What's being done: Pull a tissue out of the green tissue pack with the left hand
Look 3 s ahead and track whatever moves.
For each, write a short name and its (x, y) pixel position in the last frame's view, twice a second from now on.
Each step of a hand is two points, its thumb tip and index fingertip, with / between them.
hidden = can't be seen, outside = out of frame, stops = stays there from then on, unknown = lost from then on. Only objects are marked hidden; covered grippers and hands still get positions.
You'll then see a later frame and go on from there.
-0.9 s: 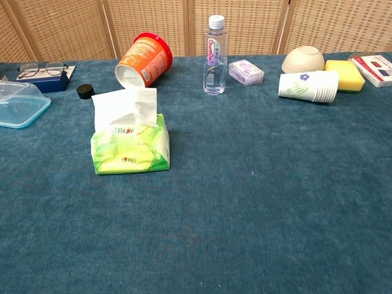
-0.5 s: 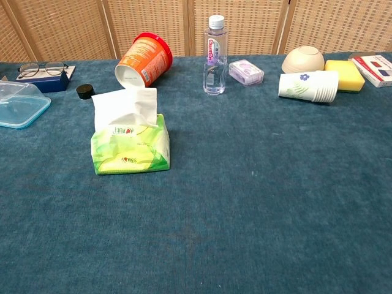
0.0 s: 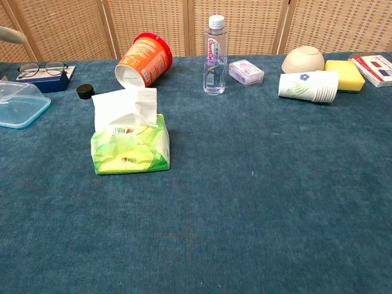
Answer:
white tissue: (126, 110) (126, 110) (127, 110) (127, 102) (99, 69) (52, 50) (26, 156)
green tissue pack: (130, 146) (130, 146) (130, 145) (128, 139) (120, 140) stops
left robot hand: (0, 113)/(26, 40) (92, 132)/(123, 71) (110, 124)/(127, 90) (105, 99)/(93, 94) (83, 59)/(70, 54) outside outside

